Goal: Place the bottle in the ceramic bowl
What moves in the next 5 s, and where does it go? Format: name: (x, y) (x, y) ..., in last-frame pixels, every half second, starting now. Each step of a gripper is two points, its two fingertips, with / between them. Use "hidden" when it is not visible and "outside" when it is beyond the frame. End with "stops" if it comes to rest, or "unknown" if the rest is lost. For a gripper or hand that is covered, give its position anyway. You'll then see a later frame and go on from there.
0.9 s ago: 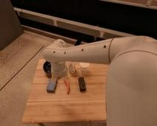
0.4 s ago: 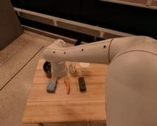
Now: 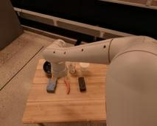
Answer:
robot's right gripper: (54, 83)/(70, 82) (54, 83)/(70, 82) (54, 83)/(70, 82) (54, 83)/(70, 82) (55, 78)/(70, 76) (61, 69)/(74, 68) (69, 66)/(81, 65) (69, 64)/(81, 63) (68, 65)/(80, 63) (66, 65)/(77, 63) (70, 66)/(73, 66)

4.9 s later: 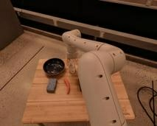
clear plastic bottle: (72, 68) (73, 66) (72, 61) (65, 54) (53, 52) (50, 55) (51, 59) (52, 62) (52, 63) (52, 63) (53, 65)
robot's right gripper: (70, 66)/(74, 66) (72, 65)/(73, 65) (71, 59)/(72, 59) (63, 53)/(63, 52) (52, 53)/(53, 53) (50, 56)/(51, 56) (51, 60)/(52, 60) (52, 62)/(53, 62) (49, 63)/(56, 61) (45, 64)/(60, 60) (46, 64)/(60, 60)

